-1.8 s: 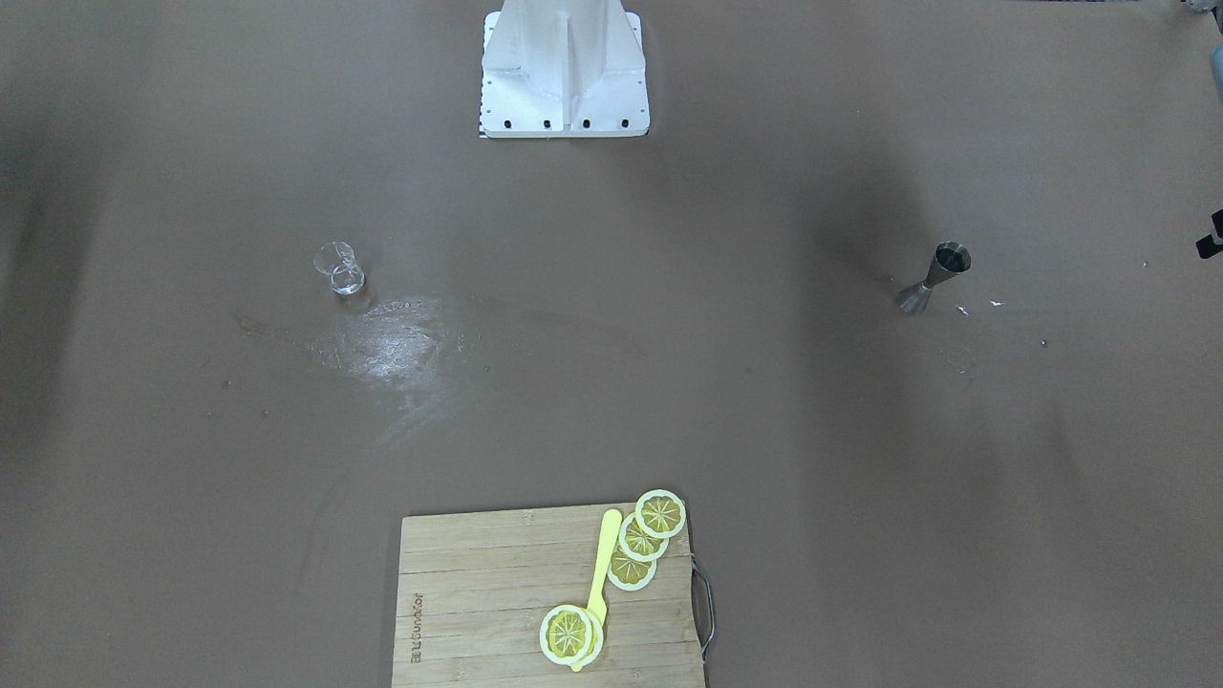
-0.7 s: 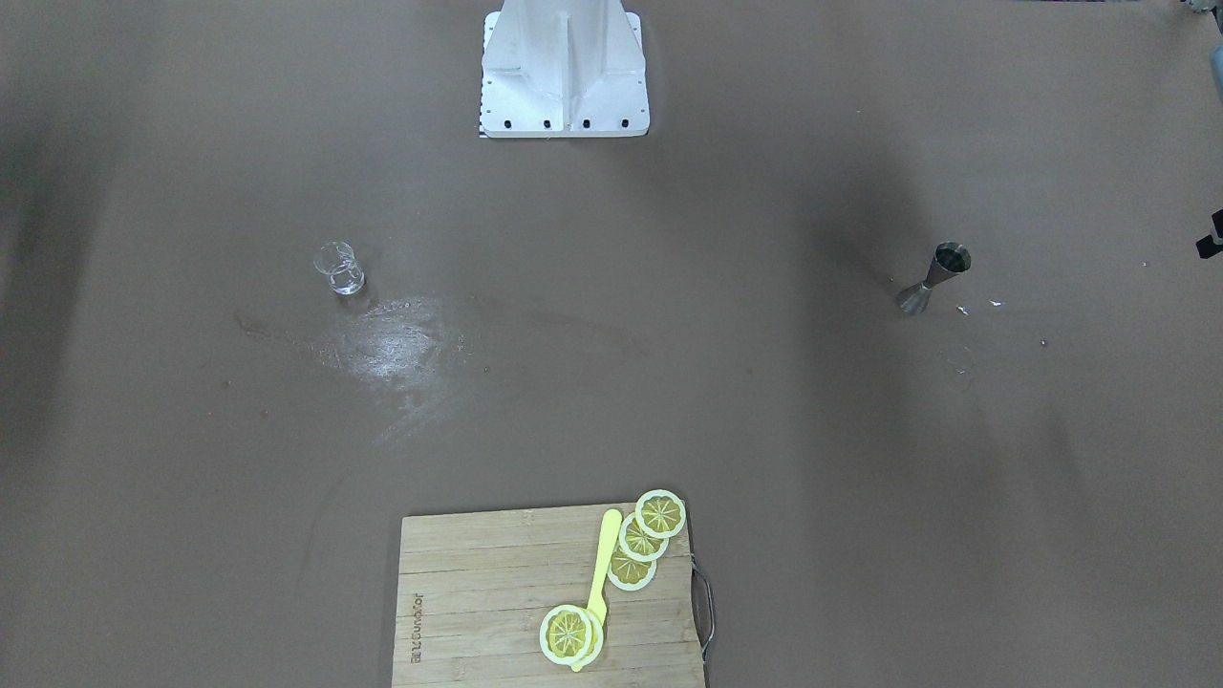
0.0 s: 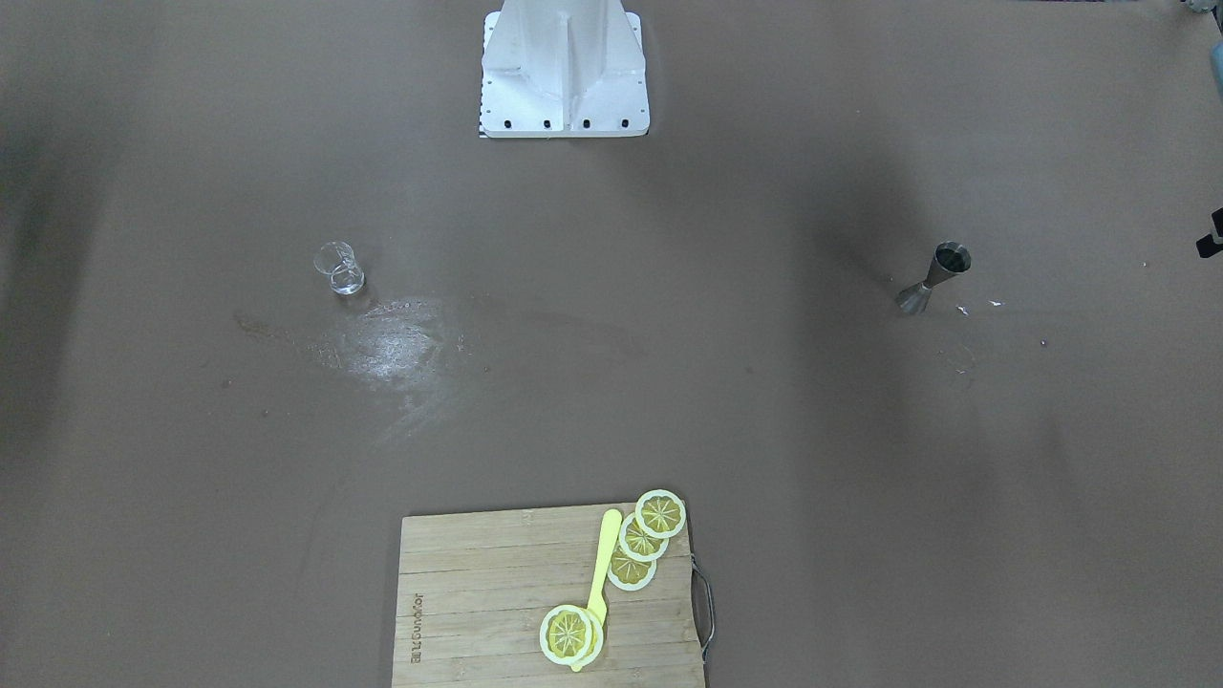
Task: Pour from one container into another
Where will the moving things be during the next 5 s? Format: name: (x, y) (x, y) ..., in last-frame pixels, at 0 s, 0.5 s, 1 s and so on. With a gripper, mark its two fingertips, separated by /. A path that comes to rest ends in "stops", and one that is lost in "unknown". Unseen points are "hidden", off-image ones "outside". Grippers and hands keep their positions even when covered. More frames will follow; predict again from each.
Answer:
robot's left gripper: outside/(1204, 251) outside/(1204, 251) outside/(1204, 252) outside/(1211, 253) outside/(1213, 251) outside/(1211, 246) outside/(1209, 219) outside/(1214, 206) outside/(1211, 195) outside/(1211, 180) outside/(1190, 176)
robot's right gripper: outside outside outside outside outside outside outside outside outside (67, 303)/outside (141, 294)/(74, 346)

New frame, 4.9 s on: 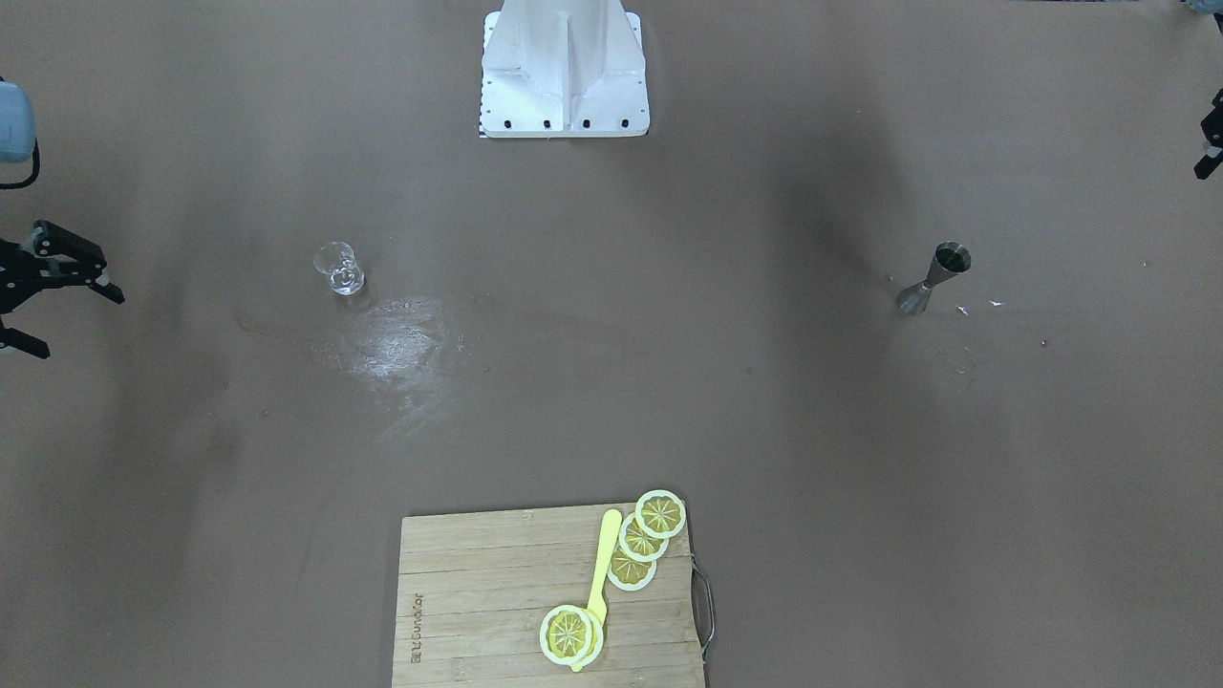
robot's left gripper: outside/(1201, 176) outside/(1165, 168) (1186, 206)/(1101, 176) (1161, 198)/(1077, 175) (1145, 202)/(1062, 178) (1112, 202)/(1030, 180) (1057, 206)/(984, 181) (1019, 214)/(953, 187) (1005, 220)/(942, 195) (1016, 217)/(950, 199) (999, 217)/(933, 203)
robot's right gripper: (123, 297)/(53, 347) (178, 275)/(120, 334) (208, 251)/(162, 315) (242, 228)/(207, 296) (231, 222)/(206, 288) (233, 232)/(210, 295) (239, 234)/(217, 297) (267, 220)/(253, 281) (297, 229)/(284, 286) (314, 240)/(305, 294) (328, 245)/(321, 297)

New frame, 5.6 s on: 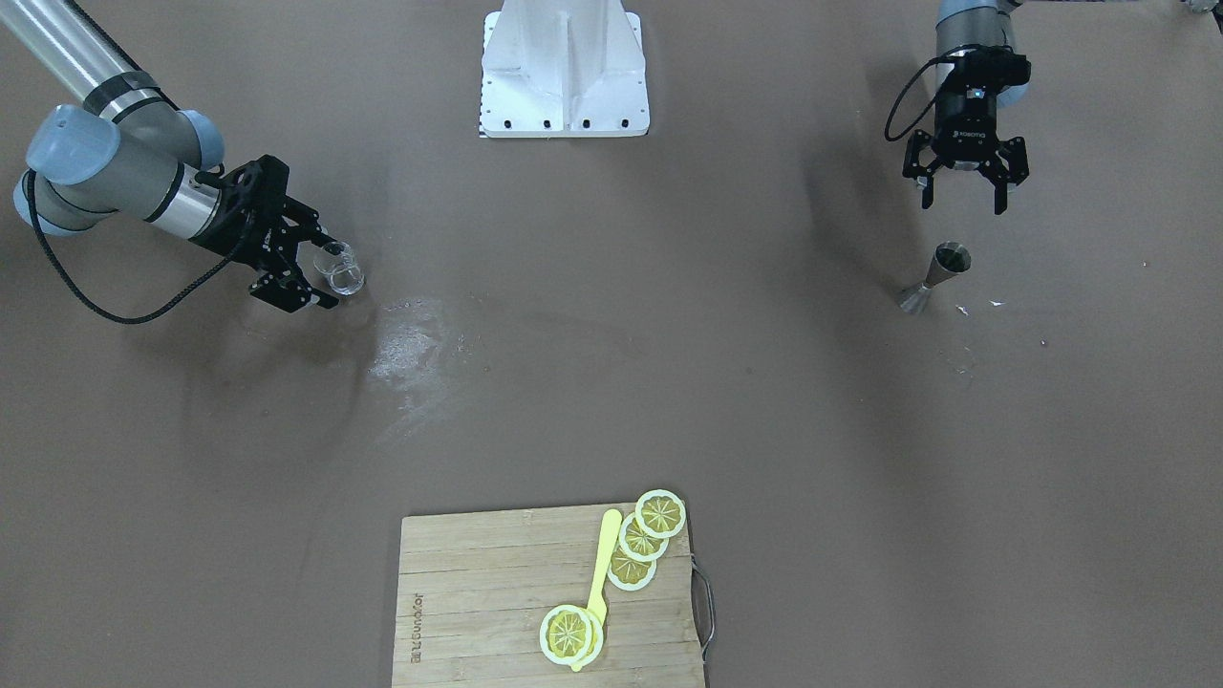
small clear glass measuring cup: (340, 269) (340, 269) (340, 270) (340, 271) (322, 279) (273, 291) (227, 301) (208, 308) (183, 294) (152, 258) (126, 219)
steel double-cone jigger: (934, 279) (934, 279) (934, 279) (934, 279) (934, 279) (934, 279) (933, 278) (930, 276) (888, 269) (804, 255) (715, 247)
robot's left gripper: (997, 213)/(929, 208) (985, 218)/(921, 215) (970, 232)/(909, 228) (962, 247)/(901, 244) (960, 267)/(899, 266) (955, 287)/(895, 288) (954, 298)/(906, 301) (939, 305)/(923, 306) (920, 298)/(906, 298) (825, 290)/(809, 289) (721, 280)/(705, 276)
robot's right gripper: (341, 253)/(335, 303) (347, 254)/(342, 299) (349, 258)/(345, 296) (350, 259)/(346, 295) (341, 270)/(337, 299) (294, 283)/(286, 315) (232, 301)/(217, 334) (223, 304)/(207, 338) (208, 308)/(191, 344) (167, 291)/(142, 331) (160, 204)/(135, 244)

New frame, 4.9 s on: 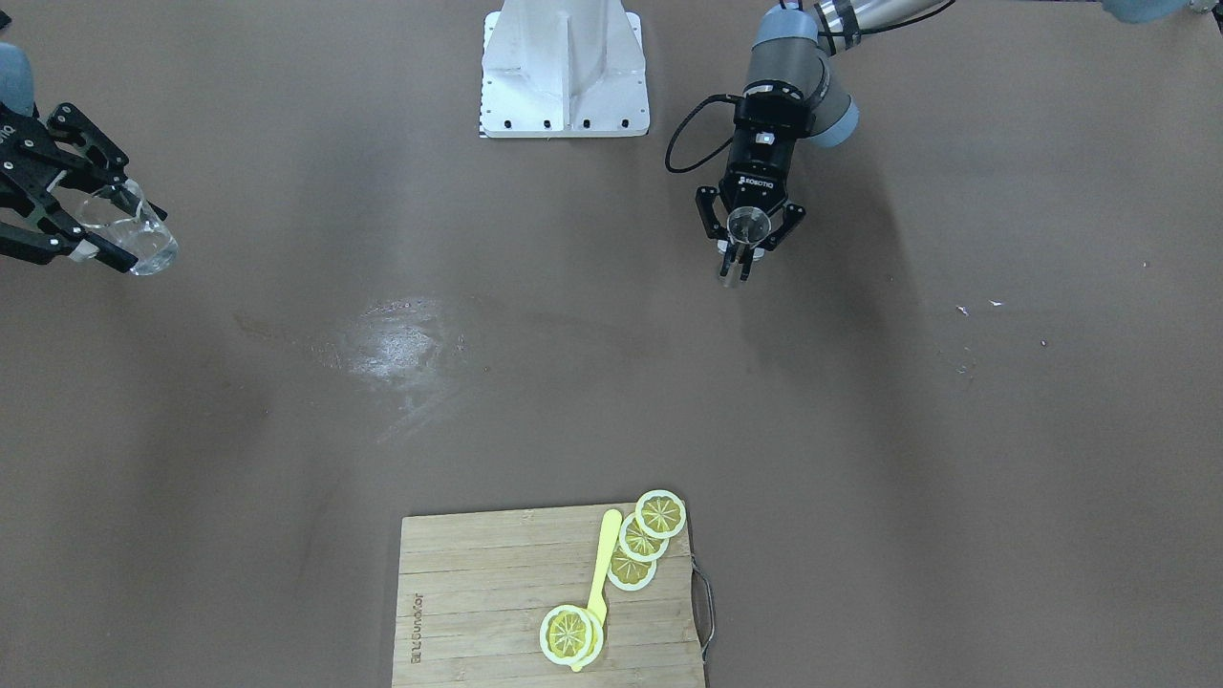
small clear glass measuring cup: (128, 231) (121, 185) (117, 156) (122, 161) (137, 164) (164, 203) (198, 237) (270, 250) (332, 261) (357, 267) (370, 268)
steel double-cone jigger: (741, 245) (641, 254) (561, 271) (525, 295) (491, 293) (488, 293) (486, 294) (490, 291) stops
robot's left gripper: (743, 280)/(728, 277) (633, 290)/(617, 285) (560, 306)/(544, 301) (529, 341)/(514, 334) (488, 337)/(473, 329) (485, 337)/(470, 329) (483, 335)/(468, 327) (484, 331)/(469, 322) stops
robot's right gripper: (165, 227)/(140, 266) (152, 160)/(129, 199) (155, 155)/(134, 195) (156, 157)/(136, 197) (173, 158)/(155, 198) (205, 192)/(188, 237) (228, 242)/(214, 291) (310, 264)/(305, 310) (343, 261)/(350, 304) (356, 264)/(370, 307) (373, 273)/(386, 320)

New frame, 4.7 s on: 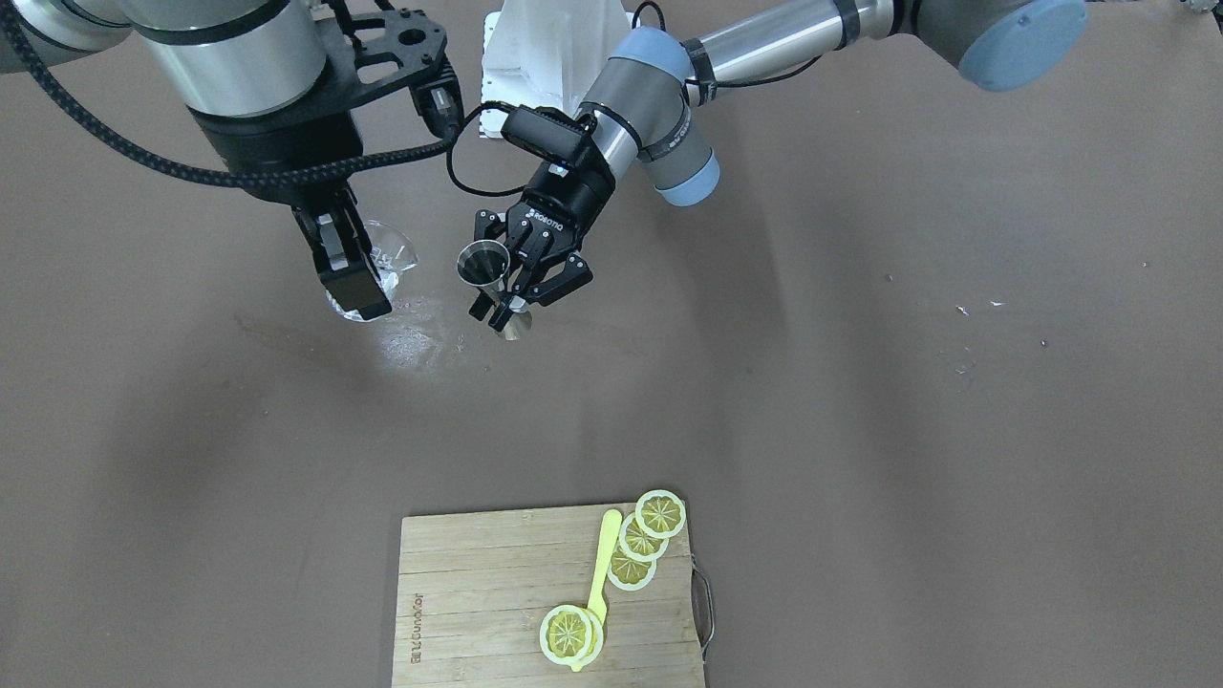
small clear glass measuring cup: (369, 269) (371, 268) (374, 265) (391, 251) (397, 248) (399, 246) (400, 244) (402, 238) stops
robot's right gripper: (370, 273)/(385, 319) (366, 267)/(379, 316) (369, 255)/(380, 306) (386, 237)/(398, 287) (392, 229)/(405, 279) (391, 230)/(402, 281) (389, 230)/(398, 282) (395, 223)/(404, 277) (393, 212)/(402, 267) stops

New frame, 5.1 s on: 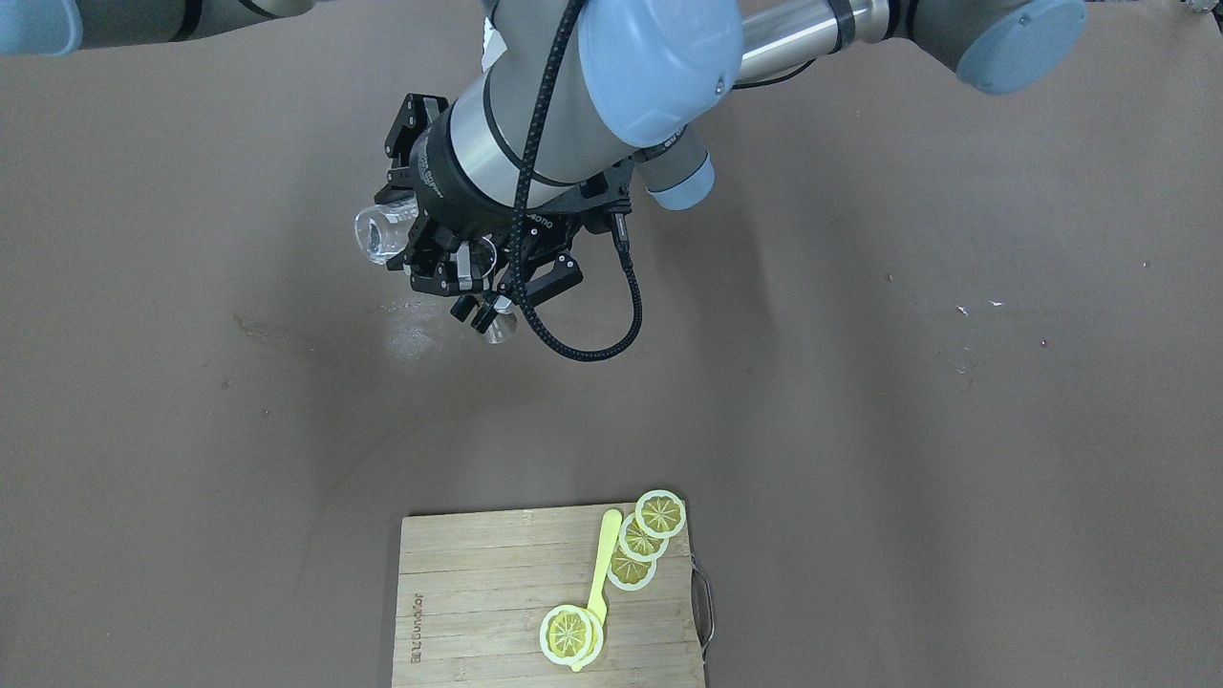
small clear glass measuring cup: (405, 233) (368, 236) (331, 238) (295, 241) (275, 244) (261, 256) (258, 292) (255, 329) (257, 356) (276, 354) (268, 375)
steel double-cone jigger: (483, 285) (518, 289) (552, 292) (587, 296) (747, 295) (881, 290) (922, 276) (963, 262) (998, 252) (1012, 259) (1060, 272)
robot's left gripper: (474, 331)/(458, 322) (474, 331)/(458, 322) (481, 334)/(465, 324) (573, 339)/(557, 330) (741, 353)/(723, 344) (893, 329)/(876, 321) (963, 315)/(948, 306) (987, 299)/(972, 293) (986, 282)/(971, 278) (1009, 291)/(995, 290) (1063, 302)/(1048, 302)
robot's right gripper: (393, 213)/(403, 269) (384, 236)/(398, 290) (339, 242)/(352, 296) (291, 240)/(303, 289) (263, 242)/(274, 283) (262, 252)/(267, 289) (246, 294)/(244, 333) (243, 346)/(237, 384) (283, 347)/(282, 381) (287, 348)/(288, 379) (275, 372)/(274, 403)

